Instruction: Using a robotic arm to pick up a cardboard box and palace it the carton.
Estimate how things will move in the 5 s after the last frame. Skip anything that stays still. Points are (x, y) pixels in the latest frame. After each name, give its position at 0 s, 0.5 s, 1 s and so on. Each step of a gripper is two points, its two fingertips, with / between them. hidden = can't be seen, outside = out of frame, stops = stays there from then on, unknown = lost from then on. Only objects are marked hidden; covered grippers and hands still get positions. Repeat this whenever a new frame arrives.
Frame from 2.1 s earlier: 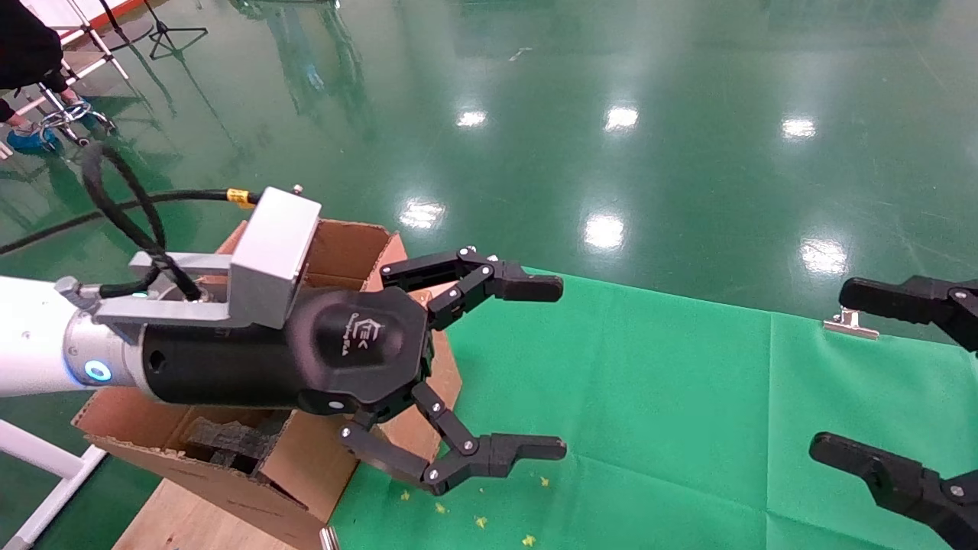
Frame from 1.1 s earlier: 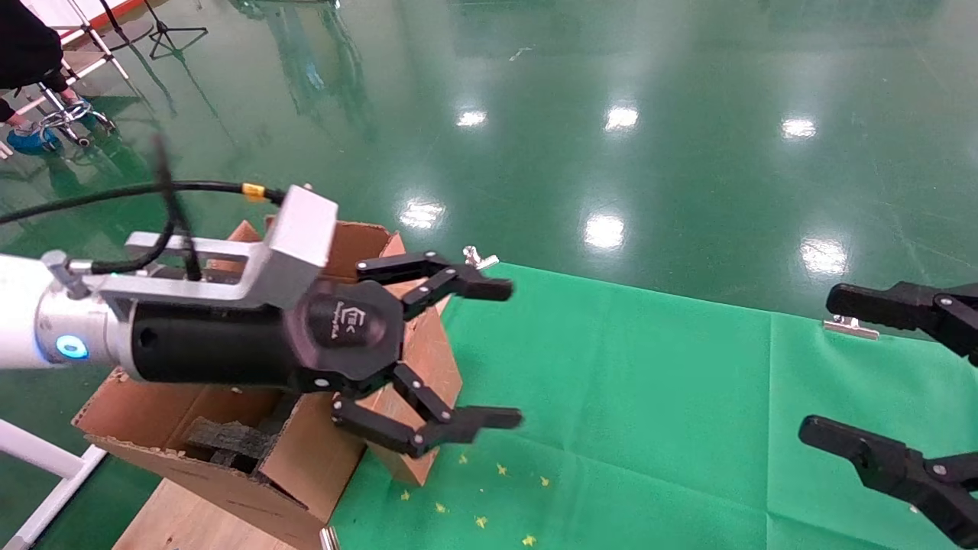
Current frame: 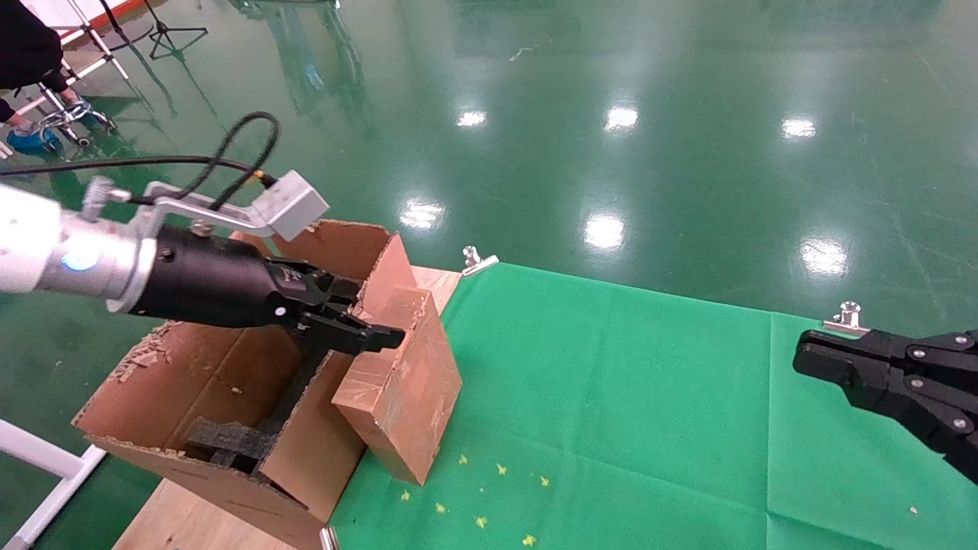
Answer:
small taped cardboard box: (399, 383) (399, 383) (399, 383) (400, 384) (409, 365) (397, 277) (298, 277) (199, 278) (182, 301) (206, 330) (221, 349)
robot's left gripper: (402, 354)/(376, 304) (406, 382)/(372, 340) (405, 402)/(372, 360) (405, 398)/(376, 362) (404, 381)/(388, 362) (376, 189)/(365, 182) (198, 111)/(187, 107) (155, 227)/(147, 224) (169, 283)/(162, 281) (191, 315)/(185, 313) (212, 341)/(205, 339)

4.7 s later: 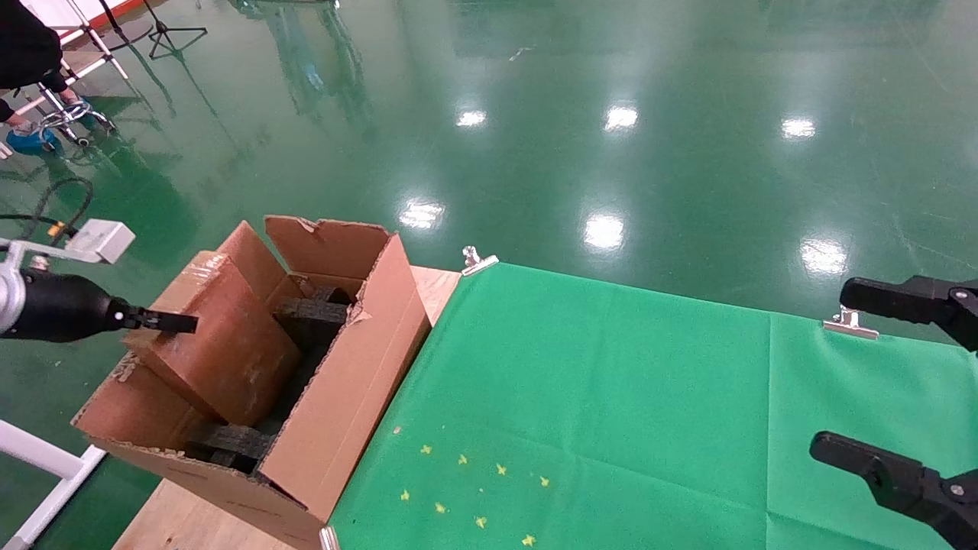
small taped cardboard box: (214, 339) (224, 353) (233, 365) (240, 373) (239, 376) (248, 384) (264, 396) (279, 404) stops
robot's left gripper: (199, 324)/(192, 321) (216, 350)/(210, 348) (229, 371)/(223, 369) (237, 386)/(231, 384) (238, 383)/(231, 381) (241, 382)/(229, 378) (255, 367)/(227, 358) (287, 267)/(248, 270) (308, 180)/(283, 206) (335, 174)/(308, 189) (397, 186)/(370, 175)

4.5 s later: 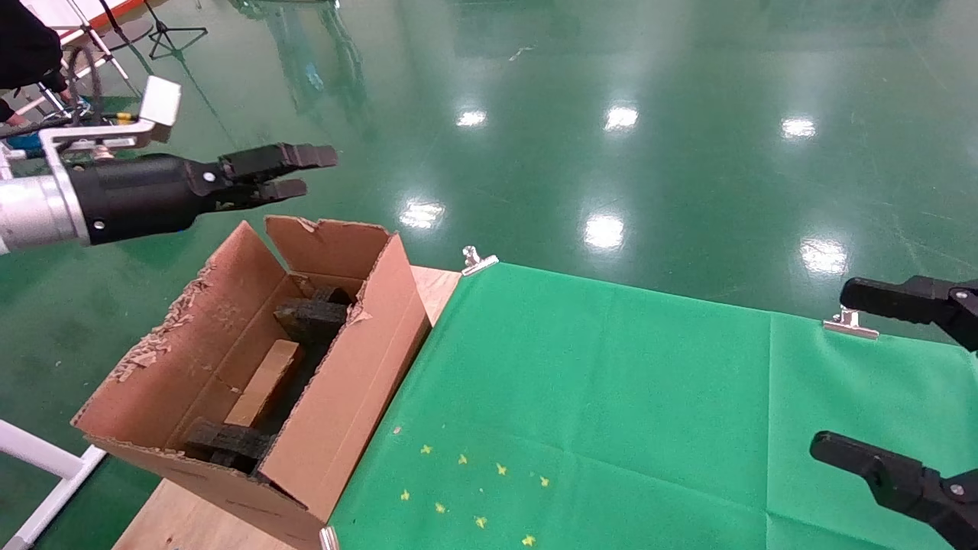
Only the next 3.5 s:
robot's left gripper: (339, 174)/(312, 187) (402, 189)/(375, 175) (471, 251)/(450, 200) (536, 391)/(531, 282) (565, 524)/(574, 364) (561, 502)/(568, 350) (560, 493)/(566, 345) (560, 491)/(566, 344)

